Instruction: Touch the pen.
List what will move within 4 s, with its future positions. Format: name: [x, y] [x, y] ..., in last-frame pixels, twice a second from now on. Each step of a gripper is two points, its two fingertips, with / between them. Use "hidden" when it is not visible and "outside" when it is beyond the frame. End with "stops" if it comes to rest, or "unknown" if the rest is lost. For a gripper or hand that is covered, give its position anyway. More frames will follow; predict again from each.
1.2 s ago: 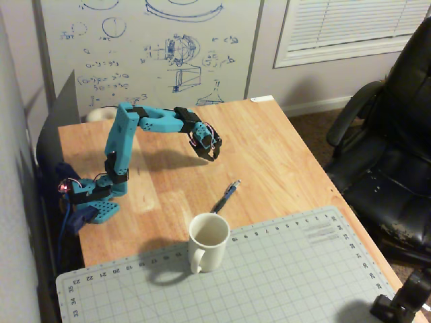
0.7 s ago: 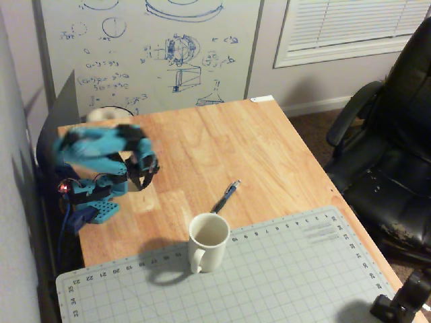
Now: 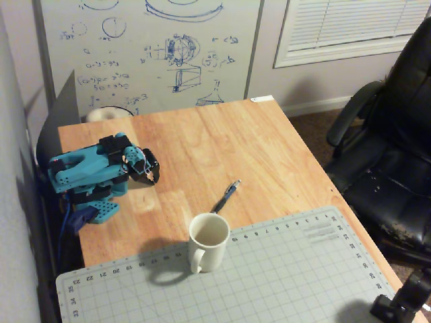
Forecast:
gripper: [153, 184]/[156, 182] [153, 184]/[156, 182] [160, 175]/[163, 173] [194, 166]/[197, 164] [219, 176]/[222, 174] [224, 191]/[227, 190] [223, 200]/[227, 199] stops

